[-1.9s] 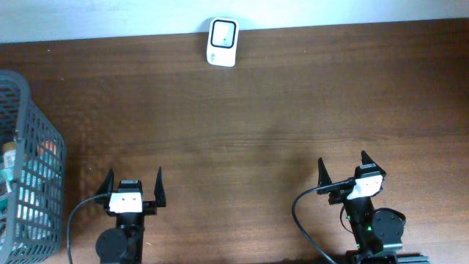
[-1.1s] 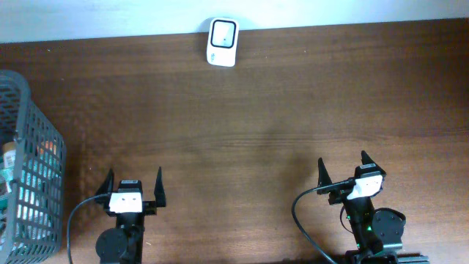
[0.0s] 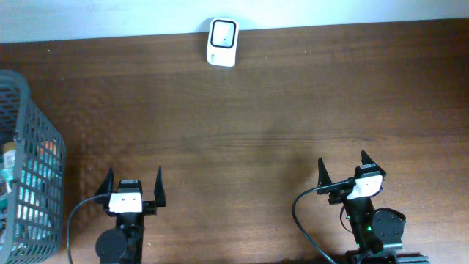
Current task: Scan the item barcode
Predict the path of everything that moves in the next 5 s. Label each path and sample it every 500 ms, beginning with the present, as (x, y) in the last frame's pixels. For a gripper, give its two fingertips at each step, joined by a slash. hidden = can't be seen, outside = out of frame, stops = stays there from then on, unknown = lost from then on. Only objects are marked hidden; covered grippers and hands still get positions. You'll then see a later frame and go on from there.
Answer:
teal wipes packet: (18, 177) (18, 177) hidden hidden (18, 177) (51, 154) (107, 114) (176, 87) (231, 116) (261, 139) (270, 148)
left gripper: (111, 169)/(160, 166) (70, 126)/(136, 123) (160, 98)/(154, 128) outside outside outside outside (167, 82)/(166, 100) (228, 107)/(226, 119) (259, 128)/(257, 138) (214, 76)/(215, 97)

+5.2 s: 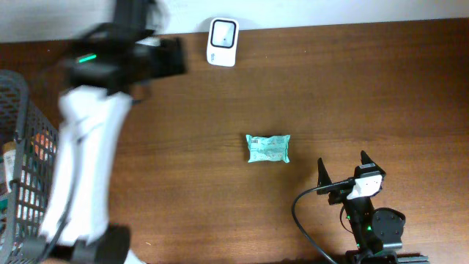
white tube with gold cap: (13, 178) (13, 178) (13, 178) (13, 178) (11, 174) (6, 171) (6, 185) (6, 191) hidden hidden hidden
left gripper: (182, 43)/(185, 70) outside outside outside (16, 160)/(9, 170) outside outside outside outside outside outside

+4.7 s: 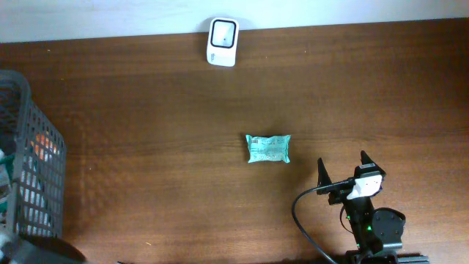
white tube with gold cap: hidden (170, 122) (199, 136) (207, 139) stops
green and white flat pouch: (18, 195) (18, 195) (18, 195) (18, 195) (18, 195) (18, 195) (18, 195) (18, 195) (18, 195) (18, 195) (45, 159)
left gripper: outside (174, 109)/(176, 129) (208, 121)/(209, 137) (180, 71)/(183, 97) outside outside (18, 158)/(10, 170) (19, 156)/(11, 168) (20, 153)/(13, 166) (18, 155)/(11, 168) (45, 123)/(43, 144)

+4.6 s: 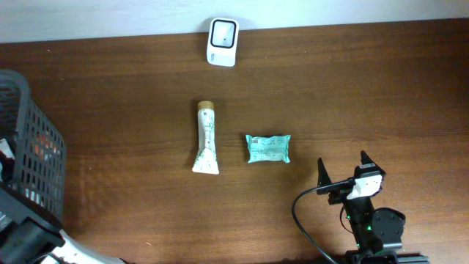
white tube with gold cap: (207, 139) (207, 139) (207, 139) (207, 139) (207, 139) (207, 139) (215, 143) (229, 148) stops
green and white flat pouch: (18, 195) (52, 150) (87, 106) (121, 101) (154, 123) (164, 128) (177, 135) (196, 145) (175, 149) (172, 151) (171, 153)
left gripper: (18, 155)/(10, 169) (52, 115)/(51, 138) (86, 75)/(92, 106) (126, 67)/(132, 96) (169, 81)/(171, 100) (177, 96)/(179, 114) (187, 107)/(190, 124) (204, 113)/(207, 129) (191, 111)/(195, 131) outside outside

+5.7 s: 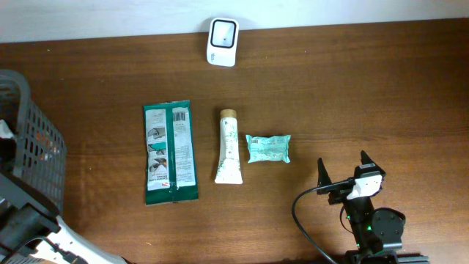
small orange tissue pack: (43, 146) (74, 140) (149, 125) (205, 120) (199, 137) stops
left gripper: (29, 141)/(26, 155) (63, 133)/(60, 147) (144, 113)/(142, 130) (206, 102)/(205, 121) (186, 100)/(192, 122) (92, 63)/(108, 92) outside outside outside outside outside

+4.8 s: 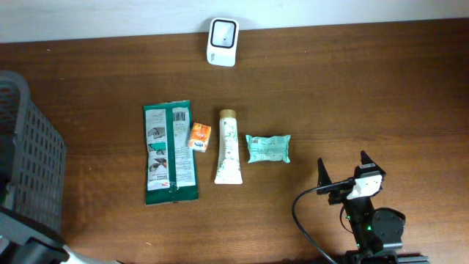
jar with green lid: hidden (9, 194) (9, 194) (0, 73) (208, 80) (283, 112) (296, 129) (305, 139) stops
left gripper: outside (10, 183)/(1, 195) (10, 183)/(1, 195) outside (208, 62)/(205, 86) (292, 100)/(284, 118) (316, 118)/(305, 138) (282, 97)/(275, 120) (177, 50)/(180, 76) (129, 52)/(136, 78) (130, 51)/(137, 78)

